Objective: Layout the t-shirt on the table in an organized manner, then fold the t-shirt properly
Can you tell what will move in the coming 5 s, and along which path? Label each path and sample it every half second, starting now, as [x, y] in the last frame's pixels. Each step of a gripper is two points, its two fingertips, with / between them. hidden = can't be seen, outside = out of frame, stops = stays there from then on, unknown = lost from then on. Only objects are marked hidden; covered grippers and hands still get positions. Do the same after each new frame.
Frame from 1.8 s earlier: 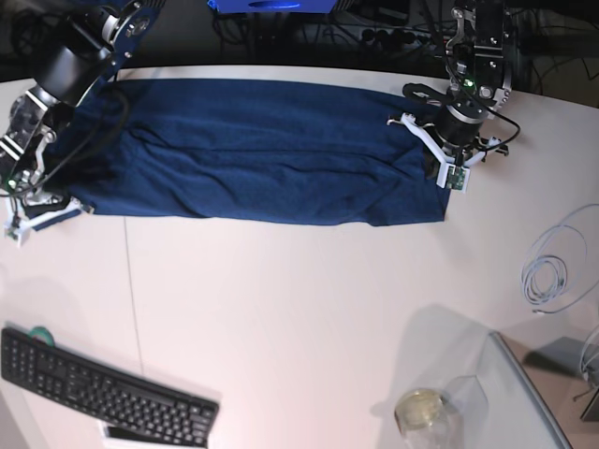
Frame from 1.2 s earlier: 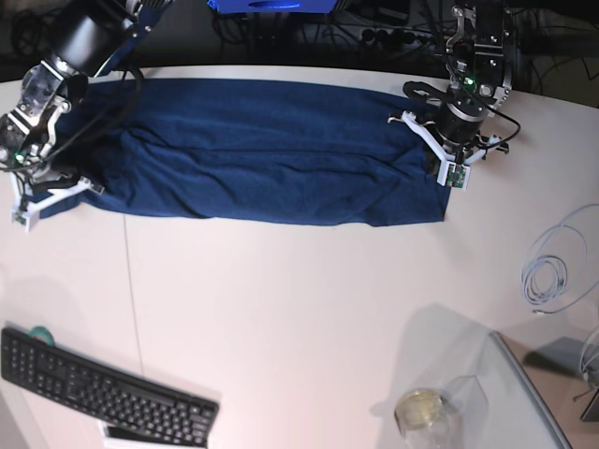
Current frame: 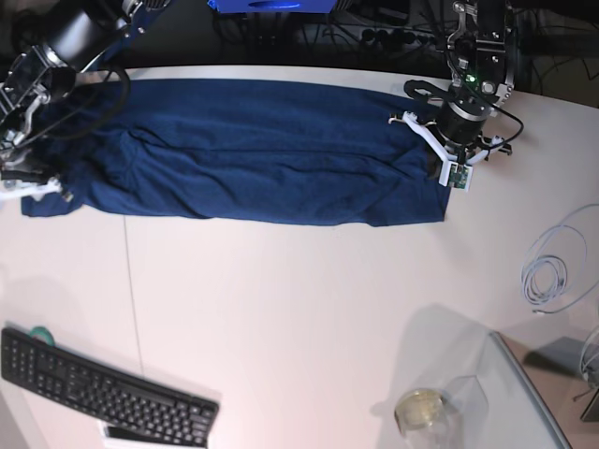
navy blue t-shirt: [237, 151] [236, 151] [236, 151] [236, 151] [236, 151] [236, 151] [236, 151] [238, 151] [248, 152] [259, 154] [248, 155]
robot's left gripper: [432, 174]/[432, 174] [432, 177]/[432, 177] [431, 168]/[431, 168] [430, 160]/[430, 160] [457, 185]/[456, 185] [475, 175]/[464, 174] [471, 170]/[432, 172] [421, 180]/[403, 180] [478, 183]/[476, 184] [456, 191]/[452, 191] [333, 200]/[328, 198]
robot's right gripper: [51, 188]/[38, 174] [31, 231]/[19, 219] [48, 233]/[48, 233] [31, 214]/[31, 214] outside [37, 225]/[36, 224] [55, 218]/[54, 218] [53, 215]/[52, 215] [54, 209]/[53, 209] stops

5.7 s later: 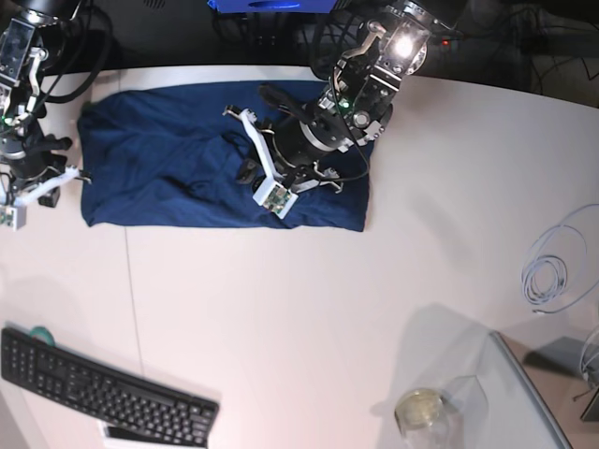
navy blue t-shirt: [225, 155] [224, 155] [223, 155] [223, 154] [223, 154] [223, 154] [223, 154] [218, 155] [212, 155] stops
robot's left gripper: [246, 178]/[242, 176] [237, 180]/[233, 177] [203, 178]/[169, 144] [395, 182]/[394, 182] [562, 146]/[562, 146] [554, 125]/[554, 125] [552, 124]/[552, 124] [551, 127]/[551, 127] [548, 124]/[548, 124] stops
robot's right gripper: [49, 209]/[48, 209] [49, 210]/[48, 209] [50, 210]/[49, 209] [140, 213]/[139, 214] [291, 194]/[290, 195] [288, 167]/[287, 168] [187, 132]/[186, 132] [301, 161]/[300, 162] [210, 149]/[209, 150] [157, 153]/[156, 153] [213, 153]/[212, 153]

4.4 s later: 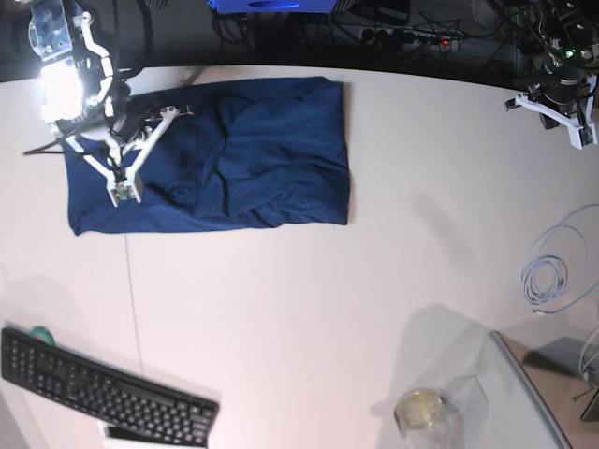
robot's left gripper: [547, 123]/[547, 123] [545, 123]/[545, 123] [547, 123]/[546, 123] [546, 123]/[546, 123] [540, 111]/[540, 111] [541, 112]/[541, 112] [541, 115]/[541, 115] [479, 132]/[479, 132] [423, 139]/[423, 139] [393, 173]/[393, 173] [332, 189]/[332, 189]
robot's right gripper: [144, 147]/[143, 147] [236, 151]/[235, 151] [122, 144]/[121, 144] [218, 143]/[217, 143] [125, 142]/[124, 142] [217, 138]/[216, 138] [142, 137]/[141, 137] [87, 203]/[76, 202] [58, 173]/[26, 161] [105, 174]/[72, 166] [103, 171]/[83, 166]

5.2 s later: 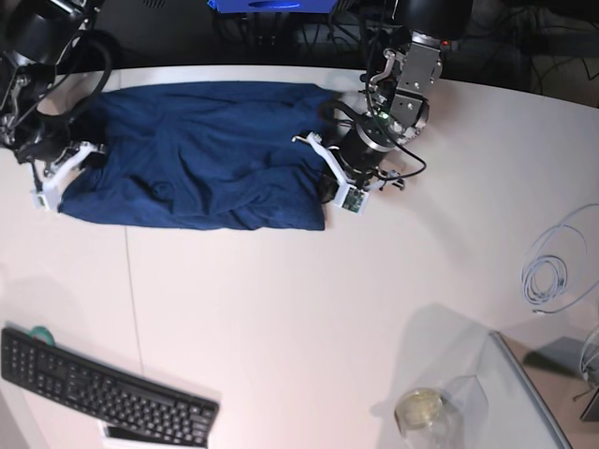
navy blue t-shirt: [203, 155] [206, 155] [222, 154] [237, 154] [244, 154] stops
robot's left gripper: [320, 190]/[320, 190] [317, 188]/[317, 188] [311, 187]/[311, 187] [311, 187]/[311, 187] [313, 185]/[313, 185] [438, 181]/[438, 181] [558, 131]/[558, 131] [543, 136]/[543, 136] stops
robot's right gripper: [100, 168]/[95, 167] [91, 186]/[89, 186] [189, 193]/[187, 194] [280, 176]/[278, 178] [297, 166]/[294, 167] [326, 151]/[299, 169] [175, 226]/[174, 226] [191, 193]/[191, 193] [271, 205]/[271, 205] [354, 231]/[354, 231] [250, 180]/[212, 192]

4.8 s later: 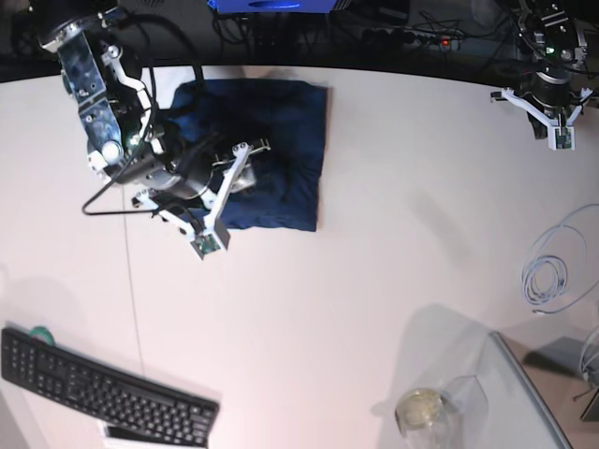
navy blue t-shirt: [247, 154] [247, 154] [247, 154] [256, 152] [268, 150] [272, 152] stops
robot's left gripper: [541, 133]/[540, 133] [541, 134]/[541, 134] [541, 134]/[541, 134] [527, 137]/[527, 137] [450, 141]/[450, 141] [365, 152]/[365, 152] [361, 123]/[361, 123] [440, 111]/[440, 111] [515, 107]/[515, 107] stops
robot's right gripper: [250, 203]/[221, 213] [234, 170]/[199, 181] [252, 147]/[250, 147] [321, 121]/[319, 122] [339, 123]/[338, 124] [354, 144]/[352, 145] [363, 150]/[361, 152] [380, 135]/[352, 156] [335, 187]/[302, 198] [326, 175]/[293, 183] [310, 192]/[309, 192]

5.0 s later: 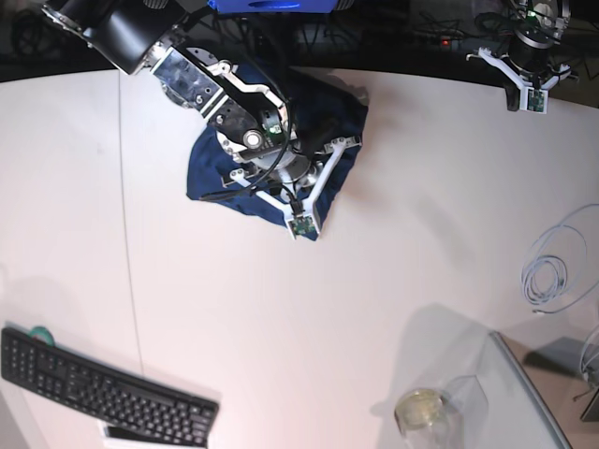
robot's left gripper: [513, 106]/[513, 106] [513, 110]/[513, 110] [512, 109]/[512, 109] [514, 111]/[514, 110] [515, 109]/[515, 109] [514, 109]/[514, 109] [511, 128]/[511, 128] [485, 184]/[484, 184] [447, 212]/[401, 209] [382, 176]/[337, 168] [343, 168]/[310, 159]
robot's right gripper: [310, 192]/[309, 192] [318, 230]/[318, 231] [335, 254]/[334, 254] [359, 187]/[329, 202] [367, 141]/[338, 157] [360, 141]/[359, 142] [380, 122]/[380, 122] [411, 114]/[393, 135] [226, 231]/[195, 235] [170, 214]/[140, 215] [126, 224]/[97, 220]

